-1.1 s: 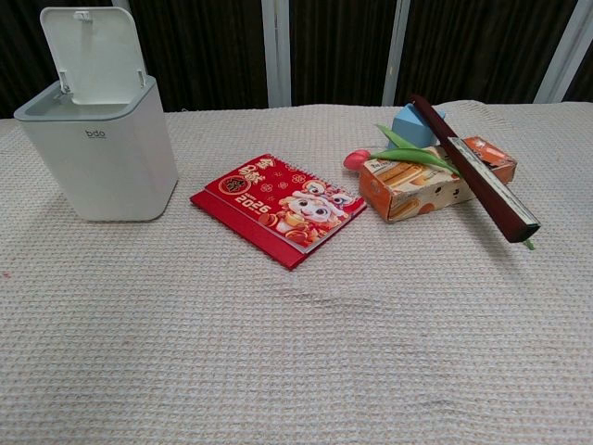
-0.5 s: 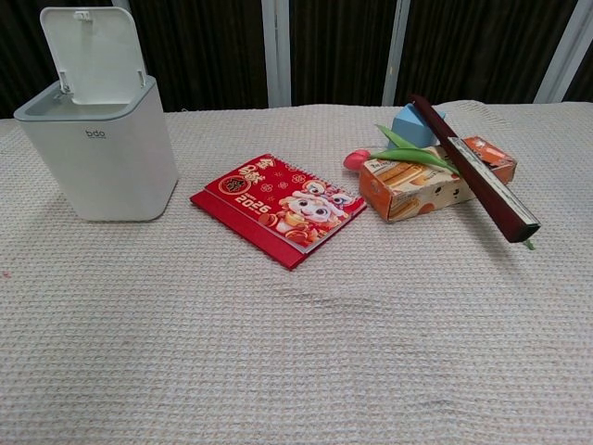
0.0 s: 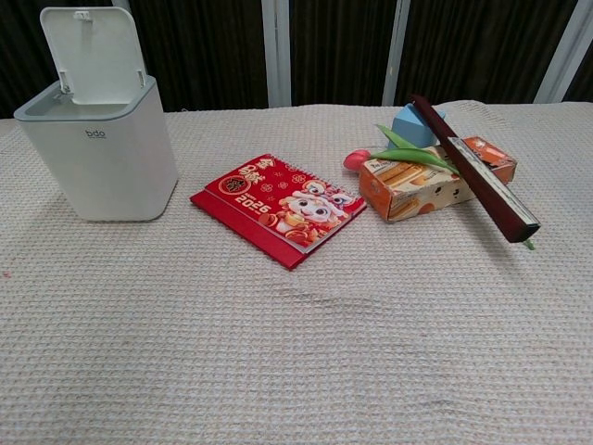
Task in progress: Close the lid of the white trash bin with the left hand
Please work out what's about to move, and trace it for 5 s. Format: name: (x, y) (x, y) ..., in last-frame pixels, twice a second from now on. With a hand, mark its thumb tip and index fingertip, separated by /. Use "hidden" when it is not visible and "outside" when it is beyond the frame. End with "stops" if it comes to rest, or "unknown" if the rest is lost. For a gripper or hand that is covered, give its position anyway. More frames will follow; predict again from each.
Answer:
white trash bin lid: (95, 56) (95, 56) (95, 56) (95, 56) (91, 56) (84, 61) (80, 83) (85, 96) stops
left robot hand: outside outside outside (48, 17)/(77, 26) (56, 19)/(86, 29) (39, 23)/(68, 35) (22, 61)/(61, 72) (37, 82)/(76, 96) (46, 94)/(89, 102) (48, 83)/(95, 86) outside

